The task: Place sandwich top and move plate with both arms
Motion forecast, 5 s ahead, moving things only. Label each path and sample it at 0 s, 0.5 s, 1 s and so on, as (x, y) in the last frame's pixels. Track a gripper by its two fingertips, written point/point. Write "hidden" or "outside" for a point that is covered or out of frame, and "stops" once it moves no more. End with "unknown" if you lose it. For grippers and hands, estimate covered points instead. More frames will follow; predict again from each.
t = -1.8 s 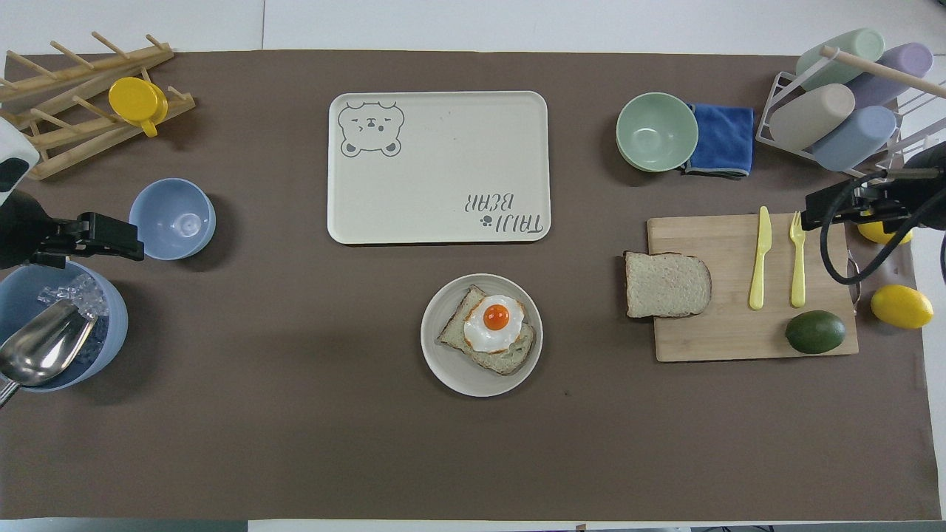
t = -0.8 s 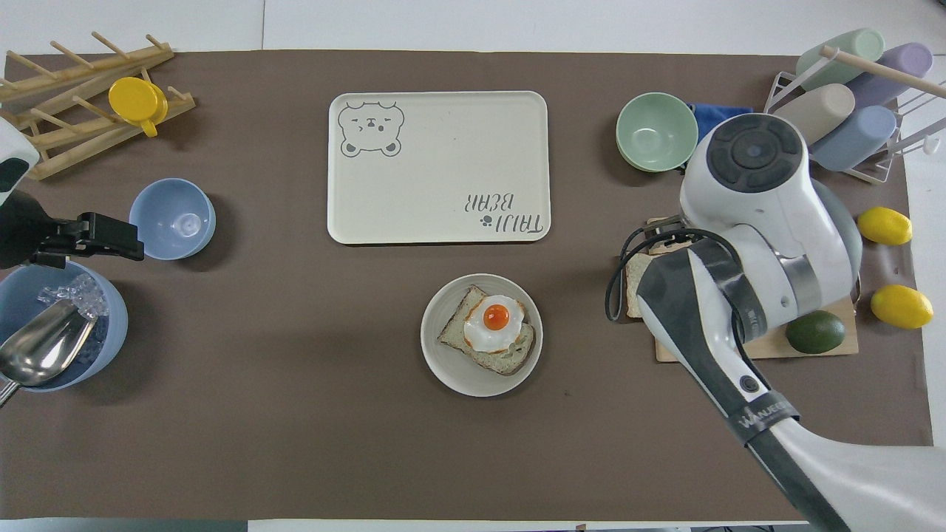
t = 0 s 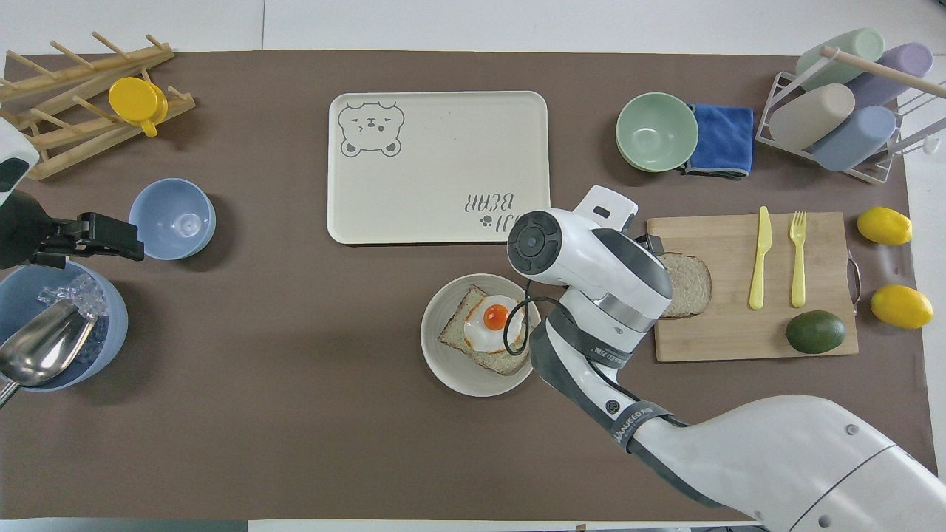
plain bread slice: (667, 285) (667, 285) (667, 285) (653, 288) (598, 289) hidden hidden (496, 328) (495, 325) stops
robot's right gripper: (651, 254)/(601, 268) (665, 262)/(617, 276) (656, 276)/(630, 284) (651, 280)/(643, 283) (621, 288)/(615, 290) (526, 295)/(520, 296) (509, 317)/(504, 319) (507, 320)/(501, 322) (494, 317)/(488, 319) (484, 317)/(479, 318) (482, 306)/(447, 315)

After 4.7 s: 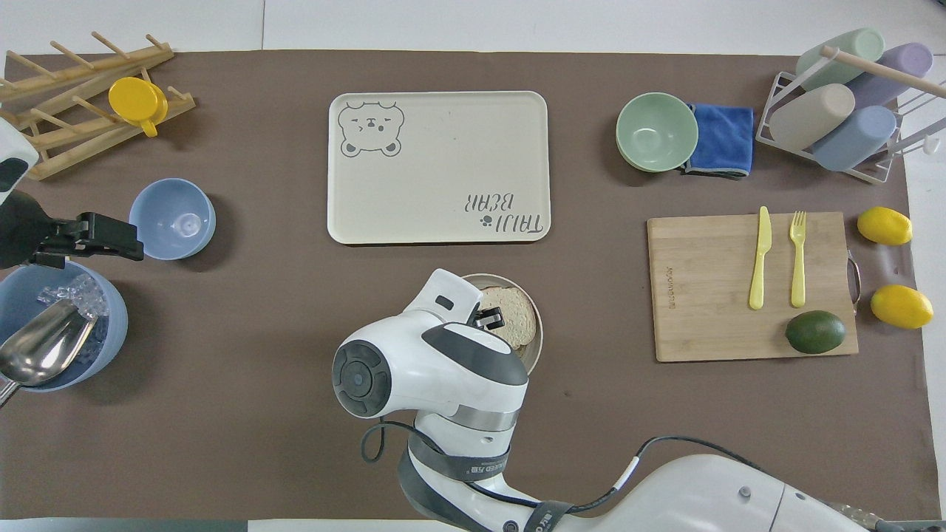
robot's left gripper: (135, 250)/(60, 259) (135, 249)/(60, 259) (135, 249)/(60, 259) (135, 249)/(60, 258) (221, 254)/(155, 259) (368, 280)/(311, 282) (419, 309)/(368, 310) (430, 315)/(388, 316) (428, 315)/(396, 316) (430, 316)/(407, 317) (427, 318)/(424, 318)
robot's right gripper: (482, 314)/(473, 317) (477, 298)/(426, 307) (564, 237)/(497, 230) (804, 214)/(728, 203) (867, 247)/(787, 239) (871, 253)/(791, 248) (888, 263)/(808, 257) (900, 248)/(821, 244) stops

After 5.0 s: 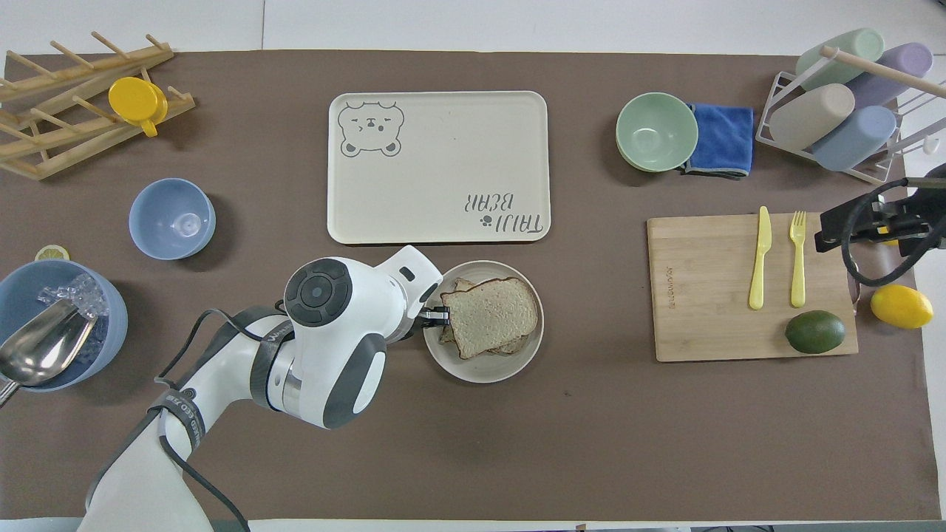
plain bread slice: (491, 315) (488, 312) (470, 277) (436, 212) (432, 194) (431, 180) (435, 174) stops
round white plate: (483, 322) (481, 319) (460, 285) (427, 222) (423, 203) (421, 188) (425, 182) stops
sandwich base bread slice: (486, 318) (484, 316) (464, 281) (431, 218) (427, 200) (426, 186) (430, 178) stops
robot's left gripper: (427, 318)/(424, 318) (424, 316)/(422, 316) (401, 290)/(399, 291) (363, 229)/(361, 229) (357, 190)/(355, 191) (364, 183)/(362, 184) (369, 175)/(367, 175) (380, 170)/(356, 172) (370, 165)/(325, 171) (270, 169)/(216, 173) (120, 202)/(47, 208)

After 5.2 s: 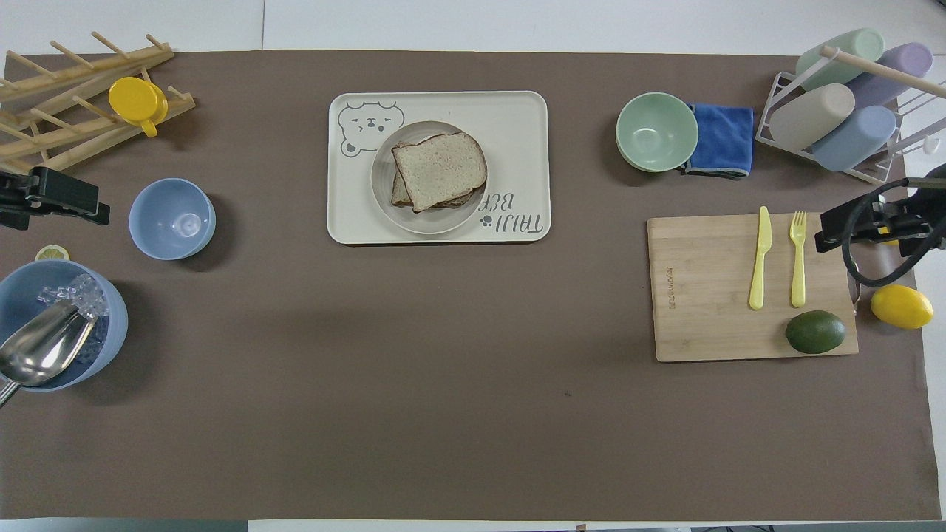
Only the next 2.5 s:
robot's left gripper: (96, 216)/(20, 222) (132, 255)/(61, 259) (120, 248)/(42, 249) (124, 251)/(47, 252) (123, 250)/(46, 251) (130, 247)/(53, 247)

